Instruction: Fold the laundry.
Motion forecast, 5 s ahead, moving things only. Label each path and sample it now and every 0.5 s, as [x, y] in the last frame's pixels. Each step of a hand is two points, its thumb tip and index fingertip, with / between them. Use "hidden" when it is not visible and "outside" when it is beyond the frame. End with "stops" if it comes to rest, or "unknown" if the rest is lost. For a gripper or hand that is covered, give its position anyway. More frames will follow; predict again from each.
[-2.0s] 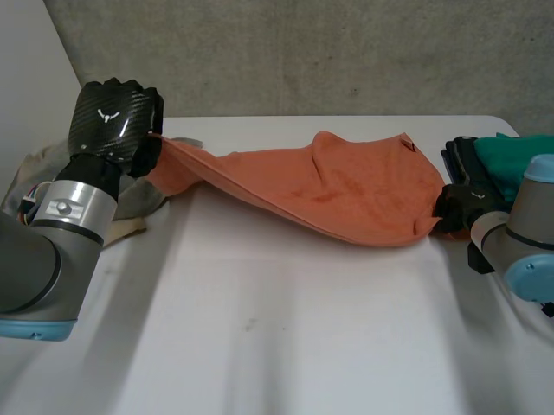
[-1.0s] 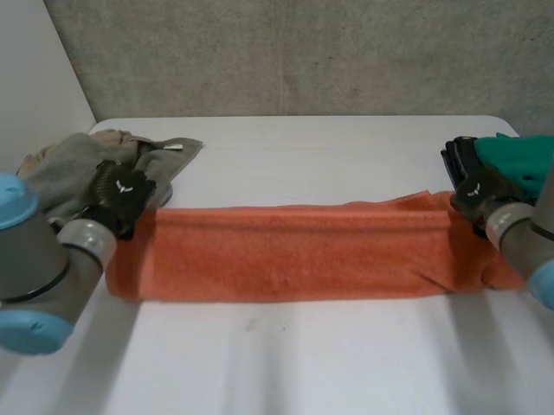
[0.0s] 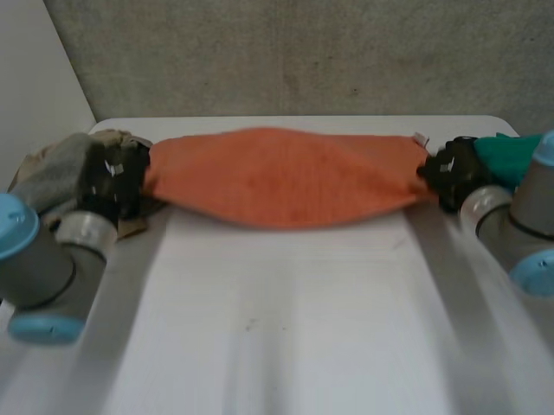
orange towel: [290, 176] [293, 225] [296, 251] [299, 244] [299, 244] [330, 247] [367, 253] [342, 254] [317, 255] [293, 257] [270, 261]
left robot hand: [143, 190]/[149, 166] [132, 214]/[142, 193] [141, 212]/[154, 186] [156, 195]/[171, 139] [150, 211]/[168, 128] [158, 219]/[177, 134] [172, 221]/[193, 136] [215, 232]/[240, 151] [257, 243]/[286, 166] [223, 241]/[246, 161] [169, 236]/[184, 150]
right robot hand: [433, 189]/[420, 172] [440, 207]/[427, 191] [439, 210]/[423, 182] [454, 205]/[438, 148] [489, 240]/[475, 179] [486, 276]/[470, 233] outside outside [387, 307]/[361, 233] [315, 289]/[296, 238] [224, 266]/[215, 244]

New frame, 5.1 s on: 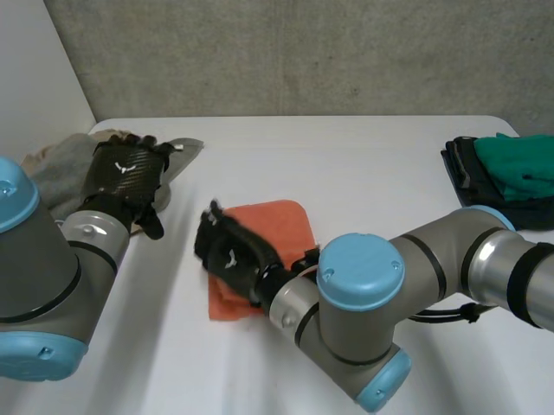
orange towel: [266, 261] [265, 262] [261, 264] [262, 259] [271, 238] [419, 131] [524, 125] [528, 161] stops
gray towel: [87, 197] [87, 197] [87, 197] [87, 197] [87, 197] [87, 197] [87, 197] [87, 197] [87, 197] [92, 198] [204, 194]
left robot hand: [158, 235]/[171, 148] [255, 236]/[269, 153] [232, 276]/[247, 202] [257, 188]/[305, 97] [269, 199]/[325, 109] [280, 170]/[339, 65] [288, 165]/[347, 56] [305, 159]/[373, 36] [168, 141]/[201, 42] [86, 157]/[93, 102] [178, 146]/[187, 111]
right robot hand: [206, 262]/[199, 246] [315, 236]/[300, 155] [290, 295]/[270, 228] [281, 301]/[250, 234] [285, 256]/[267, 209] [434, 141]/[425, 105] outside outside [422, 204]/[390, 122] [418, 239]/[386, 161] [421, 261]/[392, 184]

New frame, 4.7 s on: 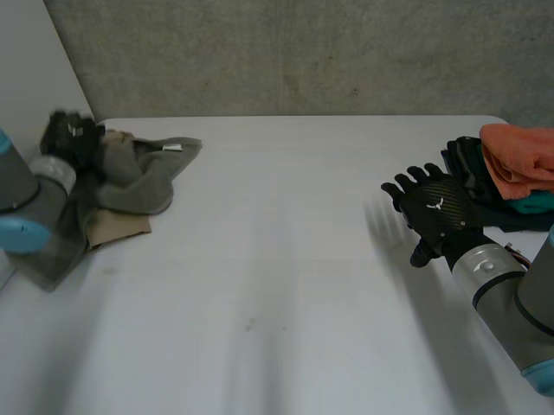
gray towel: [95, 199] [277, 190] [294, 241] [310, 271] [324, 219] [327, 210] [324, 229] [321, 248] [309, 249] [299, 207] [299, 115]
left robot hand: [98, 171]/[103, 131] [232, 130]/[242, 97] [223, 239]/[238, 190] [215, 306]/[232, 247] [209, 200]/[219, 159] [210, 173]/[220, 141] [217, 200]/[229, 170] [224, 226]/[239, 199] [208, 203]/[221, 179] [170, 140]/[179, 118] [124, 68]/[130, 45]
right robot hand: [415, 263]/[384, 187] [425, 260]/[396, 182] [408, 303]/[375, 234] [399, 315]/[365, 256] [421, 206]/[401, 163] [428, 181]/[414, 147] [426, 212]/[411, 181] [423, 243]/[409, 215] [415, 252]/[403, 228] [422, 208]/[414, 185] [458, 109]/[452, 81]

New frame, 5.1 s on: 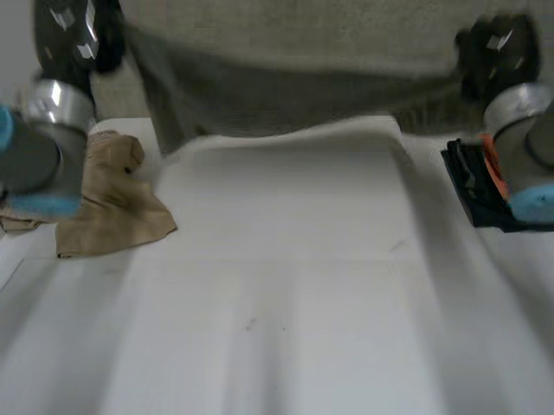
gray towel: [299, 97] [303, 149] [307, 201] [313, 234] [319, 239] [351, 246] [366, 250] [307, 247] [307, 248] [301, 254] [285, 265]
left robot hand: [114, 54]/[120, 30] [134, 111]/[141, 88] [153, 169]/[162, 145] [168, 214]/[182, 176] [178, 240]/[201, 167] [180, 249]/[204, 169] [180, 251]/[204, 171] [186, 246]/[209, 165] [225, 260]/[242, 189] [239, 258]/[251, 188] [216, 234]/[226, 151]
right robot hand: [466, 89]/[460, 61] [452, 128]/[444, 102] [438, 167]/[429, 144] [441, 210]/[429, 183] [469, 259]/[451, 218] outside outside [245, 271]/[240, 249] [335, 278]/[322, 249] [358, 279]/[339, 242] [282, 271]/[261, 225]

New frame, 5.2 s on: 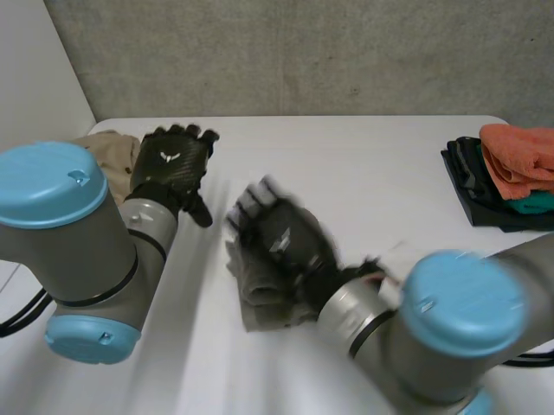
orange towel: [526, 162] [526, 162] [526, 162] [526, 162] [526, 162] [526, 162] [526, 168] [526, 176] stops
gray towel: [279, 270] [280, 271] [282, 271] [336, 208] [404, 129] [472, 50] [527, 129] [525, 144] stops
khaki shorts: [88, 195] [88, 195] [88, 195] [88, 195] [88, 195] [88, 195] [88, 195] [88, 195] [88, 195] [88, 195] [186, 236]
left robot hand: [207, 224]/[216, 136] [223, 228]/[240, 143] [238, 233]/[265, 151] [258, 212]/[295, 121] [278, 185]/[327, 81] [298, 157]/[358, 41] [302, 187]/[360, 83] [300, 137]/[357, 56] [235, 96]/[277, 43] [87, 205]/[94, 152] [175, 219]/[190, 173]
right robot hand: [251, 268]/[229, 219] [289, 271]/[261, 209] [327, 274]/[293, 198] [378, 216]/[350, 151] [432, 143]/[413, 93] [486, 69]/[476, 36] outside outside outside [423, 271]/[388, 195] [439, 260]/[408, 182]

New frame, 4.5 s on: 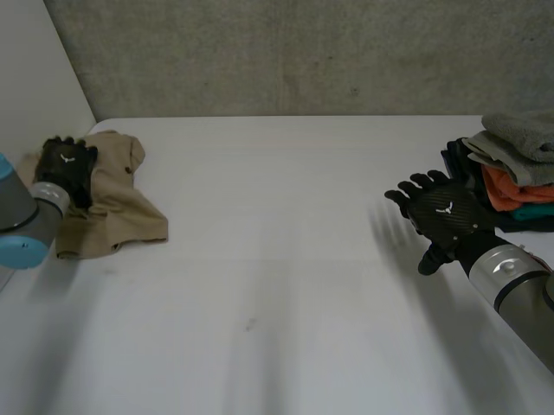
khaki shorts: [88, 195] [186, 236] [264, 270] [263, 279] [264, 226] [262, 210] [260, 208] [258, 206] [258, 200] [258, 194] [258, 187]
left robot hand: [87, 205]/[94, 152] [175, 219]/[190, 173] [244, 240]/[263, 194] [234, 291]/[242, 214] [210, 212]/[218, 161] [196, 212]/[206, 167] [185, 239]/[198, 191] [174, 267]/[190, 216] [177, 252]/[191, 207] [183, 227]/[195, 190] [190, 202]/[198, 173]
right robot hand: [423, 271]/[388, 195] [439, 260]/[408, 182] [436, 255]/[409, 177] [359, 274]/[335, 200] [365, 175]/[346, 132] [370, 175]/[351, 141] [368, 207]/[350, 174] [367, 240]/[348, 208] [360, 232]/[343, 202] [351, 213]/[336, 186] [342, 195]/[329, 170]

